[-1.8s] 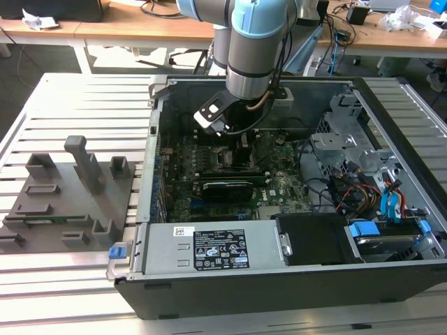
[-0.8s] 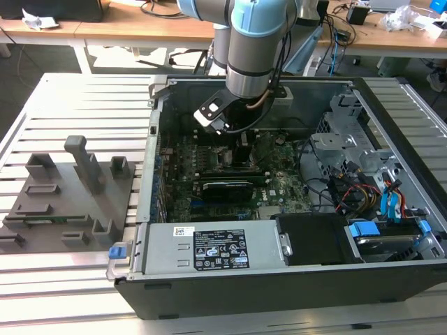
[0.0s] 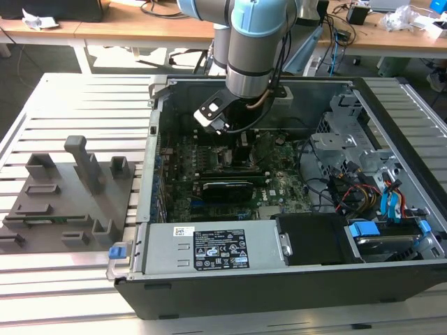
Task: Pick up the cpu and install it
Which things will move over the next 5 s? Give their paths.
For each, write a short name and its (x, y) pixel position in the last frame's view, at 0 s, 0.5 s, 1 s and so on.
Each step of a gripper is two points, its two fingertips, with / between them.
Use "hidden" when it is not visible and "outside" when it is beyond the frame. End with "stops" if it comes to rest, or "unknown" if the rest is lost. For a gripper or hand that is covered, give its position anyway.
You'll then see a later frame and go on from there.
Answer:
gripper: (235, 166)/(233, 151) (234, 165)/(231, 151) (234, 165)/(231, 151) (233, 166)/(231, 152) (234, 166)/(232, 152) (234, 166)/(232, 152) (235, 165)/(232, 149) (235, 162)/(233, 148) (233, 157)/(232, 153) stops

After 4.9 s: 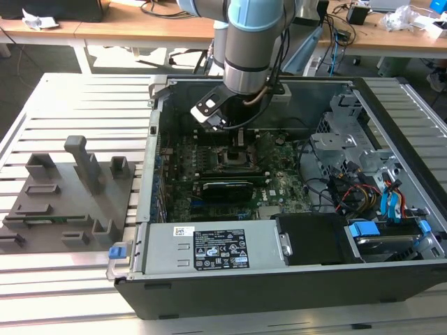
gripper: (232, 158)/(232, 158) (235, 158)/(235, 158) (238, 154)/(238, 154) (239, 149)/(239, 149) (240, 143)/(240, 143) (241, 138)/(241, 138) (241, 134)/(241, 134) (242, 129)/(242, 129) (243, 123)/(243, 123) (244, 119)/(244, 119) (244, 119)/(244, 119)

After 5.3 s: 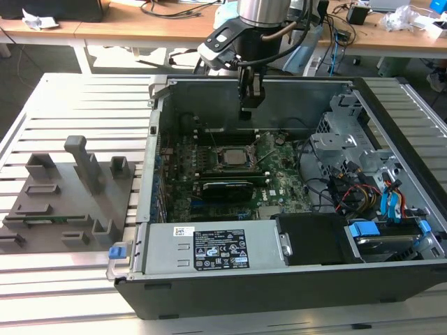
gripper: (244, 119)/(244, 119) (244, 119)/(244, 119) (244, 119)/(244, 119) (245, 119)/(245, 119) (250, 119)/(250, 119) (255, 119)/(255, 119) (262, 120)/(262, 119) (264, 121)/(264, 121) (268, 125)/(268, 125) (276, 126)/(276, 126) (284, 127)/(284, 127)

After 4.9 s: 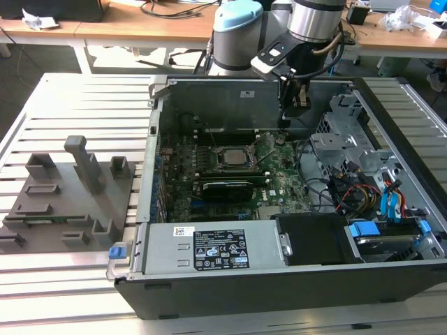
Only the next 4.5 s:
gripper: (283, 127)/(283, 127) (289, 127)/(289, 127) (294, 127)/(294, 127) (297, 128)/(297, 127) (301, 130)/(301, 130) (292, 134)/(292, 134) (287, 138)/(287, 138) (270, 144)/(270, 144) (268, 144)/(268, 144) (263, 144)/(263, 144)

